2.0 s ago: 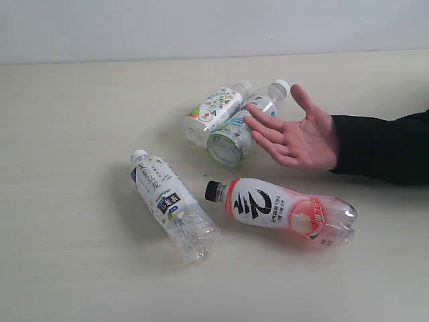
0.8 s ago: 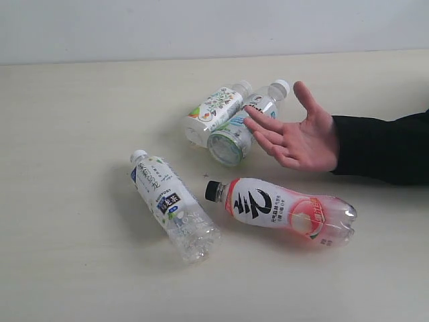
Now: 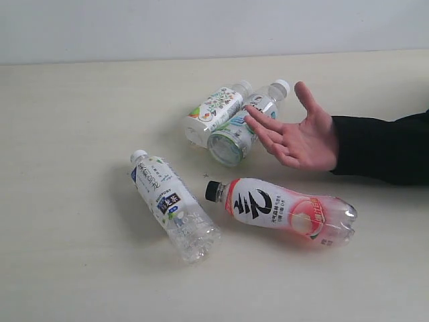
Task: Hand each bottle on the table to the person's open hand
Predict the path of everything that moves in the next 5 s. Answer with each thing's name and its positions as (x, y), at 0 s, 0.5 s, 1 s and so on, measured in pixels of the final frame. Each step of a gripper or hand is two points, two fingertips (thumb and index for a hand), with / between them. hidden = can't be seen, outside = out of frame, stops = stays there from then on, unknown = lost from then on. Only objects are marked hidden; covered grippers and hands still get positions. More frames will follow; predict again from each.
pink peach drink bottle with black cap: (283, 211) (283, 211) (283, 211) (283, 211) (281, 213) (279, 215) (276, 218) (293, 200) (323, 169) (353, 137) (368, 79)
robot's right gripper: outside outside (417, 97)/(418, 97) (335, 171)/(343, 148) (319, 216)/(323, 174) (287, 244)/(289, 200) (282, 248)/(288, 206) (281, 243)/(288, 210) (317, 247)/(324, 213) (356, 203)/(370, 165) (349, 92)/(389, 71)

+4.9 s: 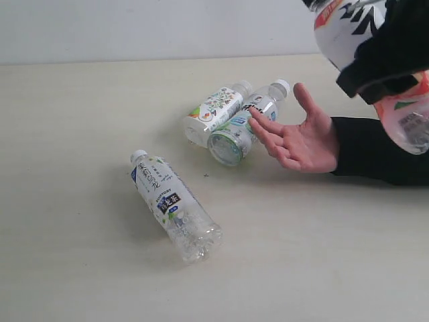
pink peach drink bottle with black cap: (377, 71) (328, 113) (313, 135) (313, 137) (318, 120) hidden hidden hidden hidden hidden hidden
person's hand: (298, 84)/(250, 109) (298, 85)/(253, 105) (300, 94)/(255, 106) (301, 96)/(253, 110) (308, 86)/(260, 88) outside outside outside (302, 74)/(263, 93) (298, 84)/(255, 110) (294, 93)/(247, 126)
robot's right gripper: (362, 98)/(401, 72) (305, 127)/(340, 113) (294, 151)/(326, 137) (285, 158)/(329, 140) (285, 127)/(344, 102) (398, 48)/(399, 47) outside (422, 86)/(422, 86) (419, 82)/(419, 82) outside outside

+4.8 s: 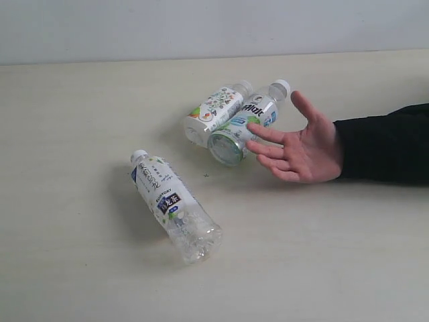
clear Suntory bottle with white and blue label: (175, 206) (175, 206) (175, 206) (175, 206) (175, 206) (175, 206) (175, 206) (177, 191) (196, 129) (301, 123) (310, 132)
robot's right gripper: outside outside (346, 51)/(352, 49) (183, 142)/(188, 139) (140, 161)/(154, 150) (133, 202)/(175, 162) (157, 224)/(194, 180) (173, 227)/(200, 195) (181, 128)/(221, 99) (289, 130)/(331, 116) (283, 149)/(321, 138)

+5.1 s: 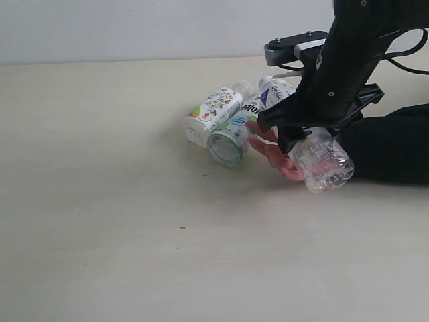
clear Suntory bottle with white and blue label: (306, 135) (305, 139) (308, 131) (316, 102) hidden hidden hidden hidden hidden hidden hidden
person's hand: (296, 98)/(247, 123) (304, 106)/(248, 121) (312, 101)/(253, 109) (322, 75)/(263, 85) outside outside outside outside (308, 88)/(255, 130) (307, 91)/(252, 136) (307, 91)/(251, 136)
robot's right gripper: (281, 150)/(318, 139) (277, 147)/(314, 137) (272, 152)/(323, 135) (306, 80)/(365, 57) outside outside outside outside outside stops

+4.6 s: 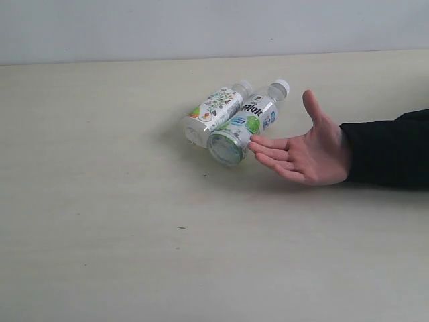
robot's left gripper: outside outside outside outside outside (88, 51)/(88, 51) outside (140, 36)/(141, 36) (201, 84)/(225, 97) (206, 87)/(232, 104) (207, 92)/(233, 109)

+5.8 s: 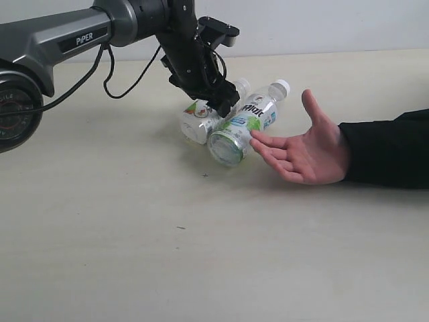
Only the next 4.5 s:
clear bottle with floral label: (213, 111) (212, 111) (208, 90) (204, 69) (200, 48) (229, 63) (320, 77) (348, 85) (330, 86) (326, 86)
clear bottle with green lime label: (247, 124) (244, 122) (246, 123) (248, 124) (250, 125) (244, 123) hidden (223, 118) (222, 117) (226, 118)
robot's left gripper: (206, 102)/(232, 120) (204, 101)/(233, 121) (199, 108)/(227, 128) (193, 95)/(216, 112) (192, 48)/(222, 61) (203, 58)/(241, 68) (329, 96)/(384, 94) (345, 128)/(405, 124) (329, 124)/(391, 106) (329, 124)/(390, 105)

